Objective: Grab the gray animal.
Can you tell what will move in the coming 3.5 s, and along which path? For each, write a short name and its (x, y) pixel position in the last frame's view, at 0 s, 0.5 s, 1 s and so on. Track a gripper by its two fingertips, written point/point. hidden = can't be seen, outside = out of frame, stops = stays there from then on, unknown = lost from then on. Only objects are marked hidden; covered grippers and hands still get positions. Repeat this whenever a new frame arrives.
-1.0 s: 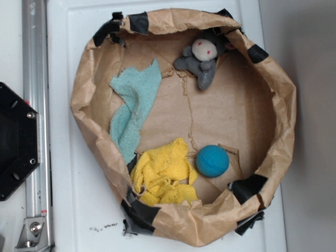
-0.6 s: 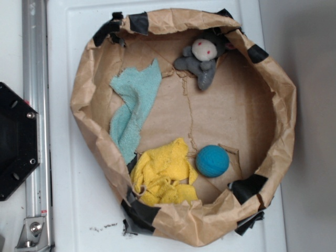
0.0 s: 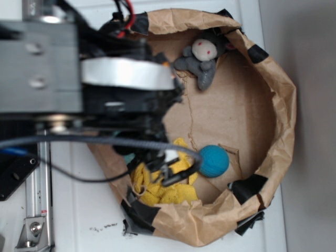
gray plush animal: (203, 58) (203, 58) (203, 58) (203, 58) (203, 58) hidden hidden (189, 119)
robot's right gripper: (123, 88)/(149, 150) (166, 84)/(204, 129) (165, 84)/(204, 129) (178, 76)/(217, 114) (186, 55)/(227, 81) (184, 40)/(223, 63) (192, 63)/(215, 84) (169, 113)/(181, 138)

